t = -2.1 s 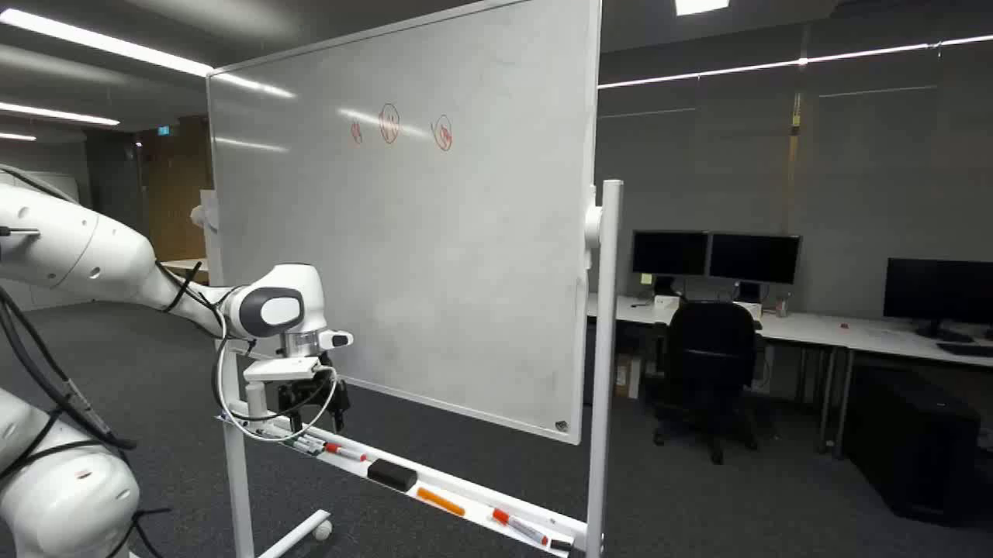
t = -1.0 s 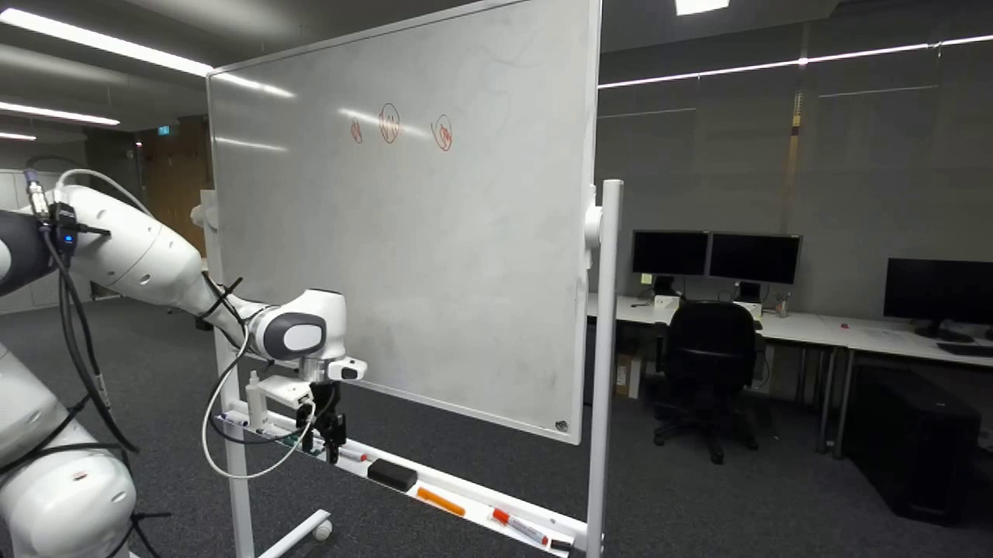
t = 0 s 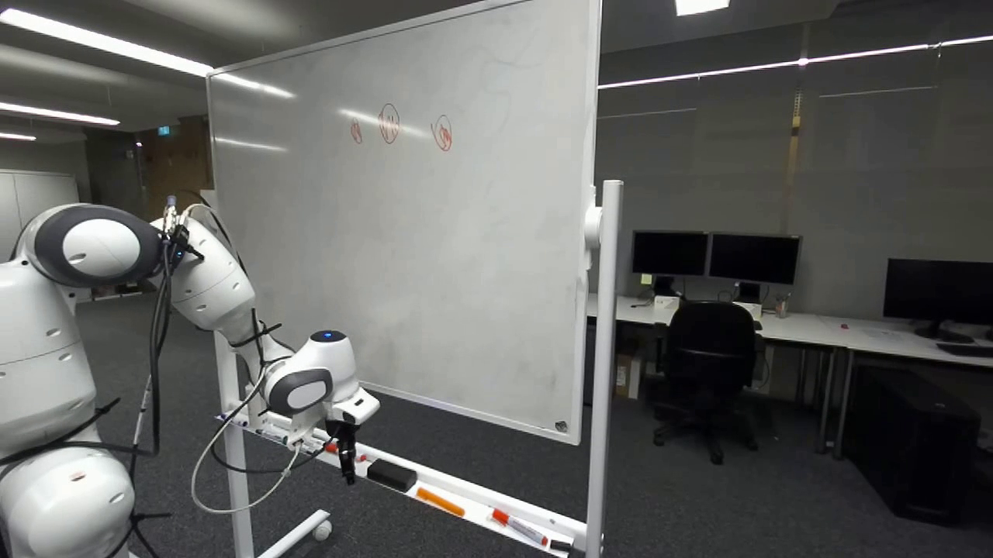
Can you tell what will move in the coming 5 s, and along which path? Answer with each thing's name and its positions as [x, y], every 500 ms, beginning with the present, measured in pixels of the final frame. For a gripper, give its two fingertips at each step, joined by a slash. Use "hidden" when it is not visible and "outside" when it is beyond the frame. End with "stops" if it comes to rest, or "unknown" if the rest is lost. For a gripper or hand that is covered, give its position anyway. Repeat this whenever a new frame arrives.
gripper: [352, 481]/[351, 454] [349, 484]/[351, 457] [347, 489]/[356, 462] [357, 484]/[372, 457] [364, 492]/[380, 463] [373, 485]/[389, 456] [376, 477]/[390, 449] [379, 473]/[390, 452] [377, 474]/[392, 448] [382, 478]/[396, 453] [383, 484]/[397, 459]

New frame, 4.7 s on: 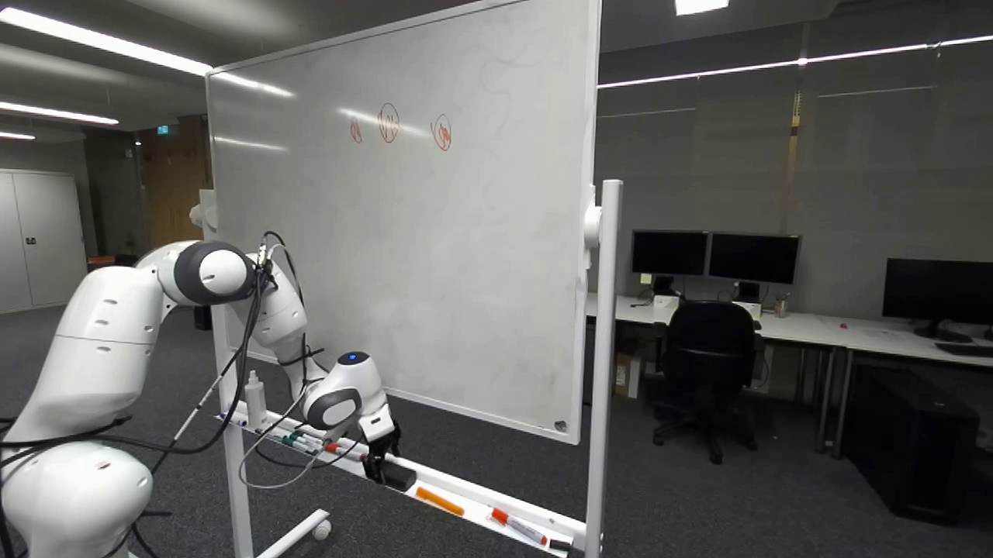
black whiteboard eraser: [391, 474] [391, 474] [391, 474] [390, 473] [372, 475] [347, 478] [323, 466] [321, 431] [324, 394] [325, 363] [322, 336]
gripper: [382, 480]/[396, 455] [384, 483]/[398, 460] [386, 482]/[396, 466] [383, 480]/[392, 465] [368, 482]/[377, 469] [346, 488]/[356, 479] [315, 473]/[325, 464] [323, 436]/[327, 427] [330, 396]/[326, 392] [330, 348]/[321, 351] [330, 324]/[319, 329]

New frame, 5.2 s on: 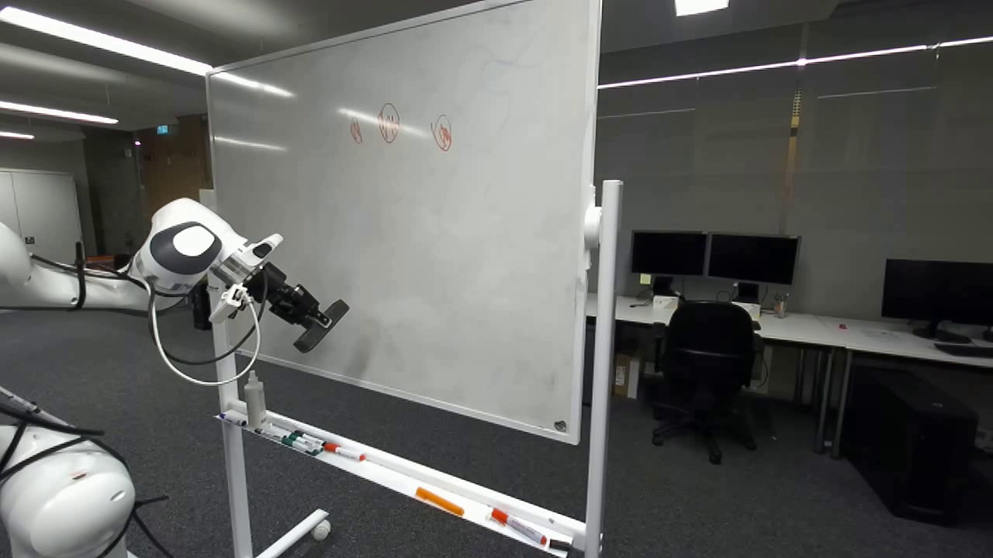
black whiteboard eraser: [321, 325] [321, 318] [321, 272] [314, 207] [312, 149] [313, 148] [313, 147] [322, 149] [327, 135] [338, 129] [347, 128]
gripper: [330, 324]/[319, 329] [329, 324]/[319, 329] [330, 271]/[320, 277] [323, 201]/[312, 208] [321, 145]/[309, 154] [323, 143]/[311, 151] [324, 144]/[312, 153] [333, 147]/[320, 155] [337, 132]/[324, 140] [348, 125]/[335, 133] [356, 125]/[343, 134]

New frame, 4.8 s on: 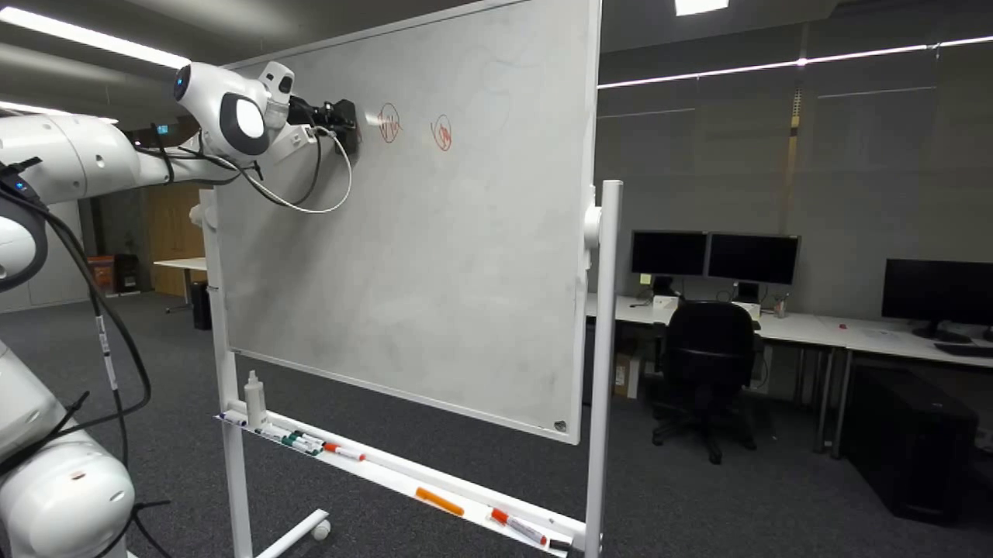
black whiteboard eraser: [346, 127] [348, 128] [358, 126] [359, 126] [344, 131] [335, 134] [354, 127] [397, 126] [413, 129] [386, 126] [367, 124]
gripper: [354, 124]/[341, 132] [356, 125]/[343, 134] [368, 122]/[355, 130] [374, 121]/[361, 130] [351, 128]/[337, 136] [339, 132]/[326, 141] [363, 125]/[349, 132] [408, 125]/[394, 130] [424, 129]/[409, 133] [402, 125]/[387, 129] [370, 125]/[355, 130]

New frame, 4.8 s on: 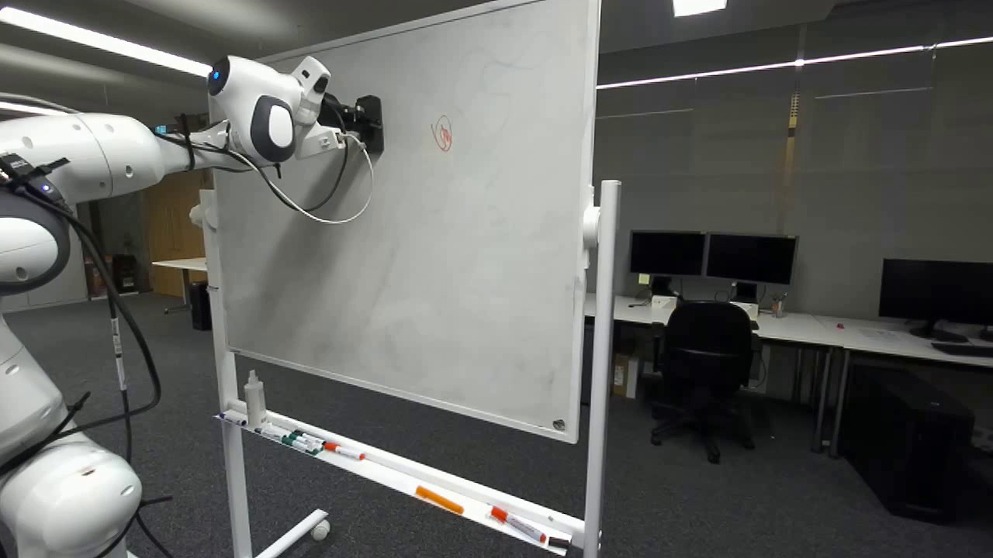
black whiteboard eraser: [369, 124] [363, 125] [379, 132] [427, 148] [449, 153] [430, 139] [411, 126] [416, 125] [436, 133] [451, 143] [459, 148]
gripper: [381, 124]/[366, 129] [367, 125]/[352, 130] [391, 123]/[374, 126] [448, 145]/[432, 144] [471, 165]/[456, 162] [449, 139]/[432, 137] [420, 125]/[402, 125] [419, 124]/[401, 123] [456, 139]/[438, 137] [473, 153]/[455, 150] [473, 153]/[455, 151]

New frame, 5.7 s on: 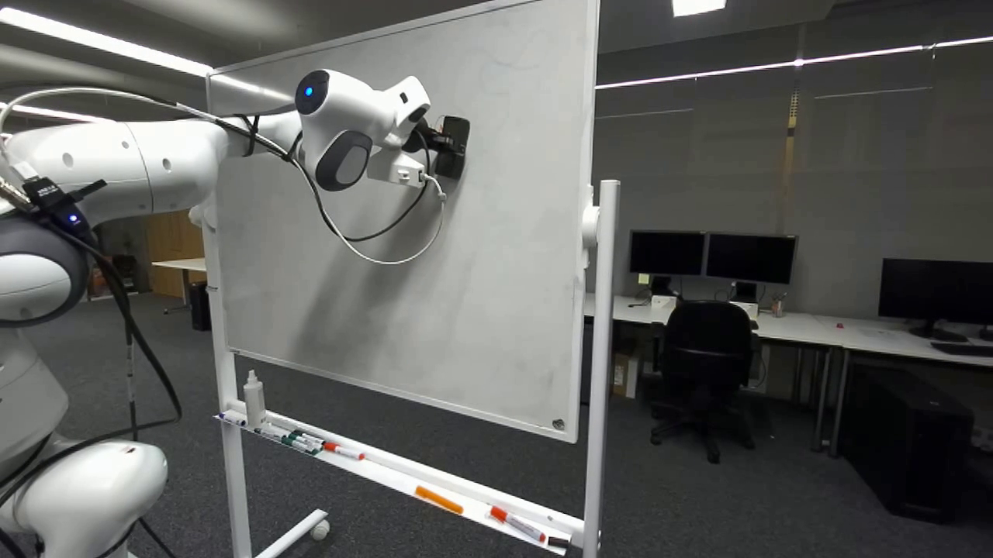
black whiteboard eraser: [452, 147] [434, 139] [418, 133] [383, 146] [357, 180] [325, 228] [308, 269] [352, 319] [387, 359] [371, 369] [356, 378]
gripper: [464, 151]/[446, 149] [447, 141]/[429, 141] [431, 134]/[412, 135] [398, 141]/[380, 144] [367, 181]/[349, 188] [339, 227]/[318, 234] [317, 269]/[291, 272] [383, 301]/[358, 311] [410, 363]/[385, 372] [409, 363]/[384, 372] [375, 374]/[352, 383]

